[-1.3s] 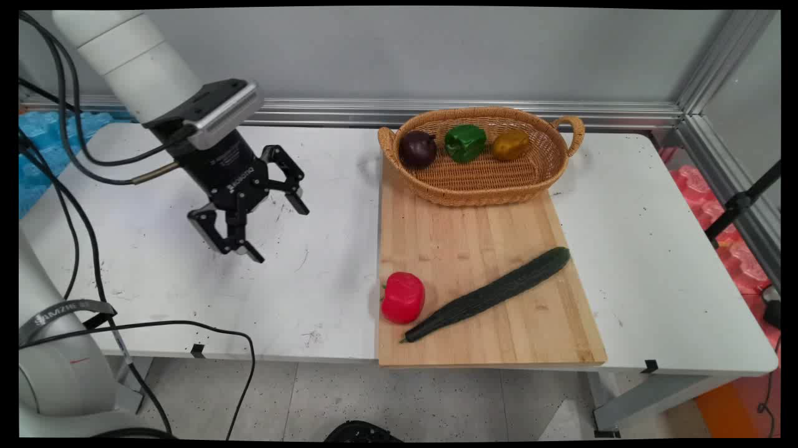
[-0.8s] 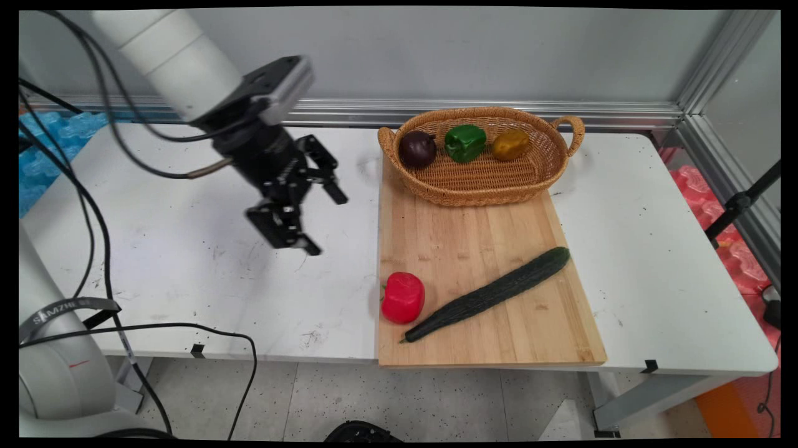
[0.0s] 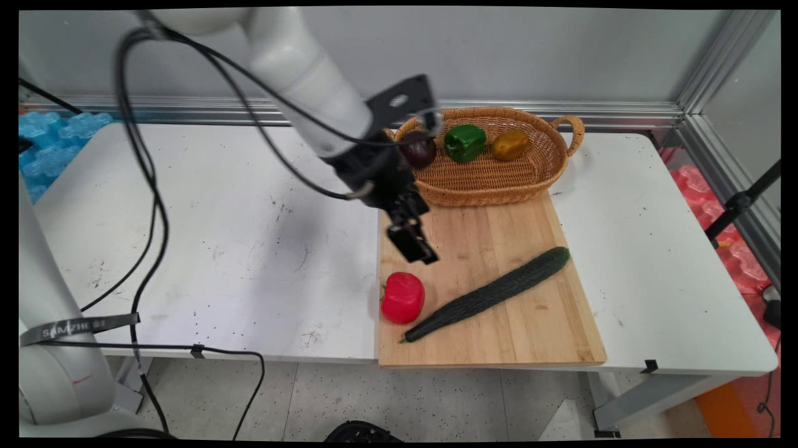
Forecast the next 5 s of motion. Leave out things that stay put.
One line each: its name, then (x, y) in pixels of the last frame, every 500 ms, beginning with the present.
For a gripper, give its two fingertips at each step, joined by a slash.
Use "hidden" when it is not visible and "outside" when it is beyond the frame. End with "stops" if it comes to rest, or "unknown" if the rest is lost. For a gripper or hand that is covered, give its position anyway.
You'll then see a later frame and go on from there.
long green cucumber: (491, 294) (491, 294) (491, 294) (491, 294) (494, 295) (500, 283) (503, 260) (490, 208) (469, 143) (466, 114) (488, 116)
black two-finger gripper: (433, 260)/(425, 212) (476, 278)/(460, 230) (511, 295)/(488, 248) (524, 309)/(499, 267) (524, 302)/(510, 278) (529, 291)/(517, 268) (535, 264)/(523, 243) (518, 210)/(508, 190) (489, 147)/(483, 128) (481, 120)/(477, 101) (502, 124)/(498, 105)

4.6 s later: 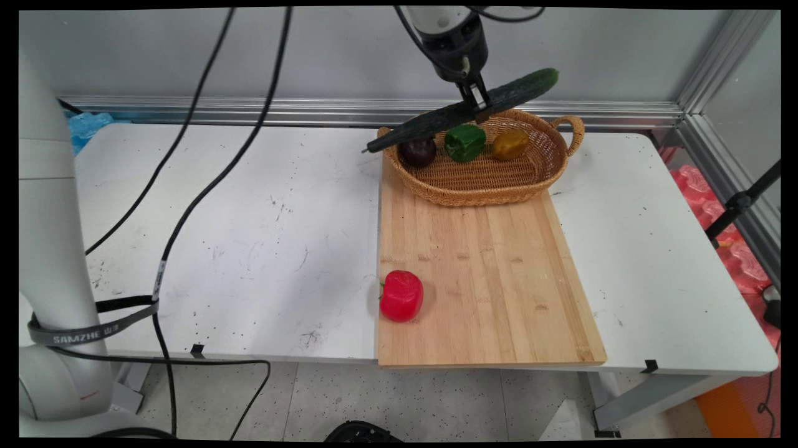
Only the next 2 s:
long green cucumber: (466, 111) (493, 118) (512, 139) (519, 157) (518, 163)
black two-finger gripper: (481, 117)/(478, 98) (507, 125)/(503, 106) (518, 148)/(515, 130) (519, 167)/(516, 148) (520, 179)/(512, 152)

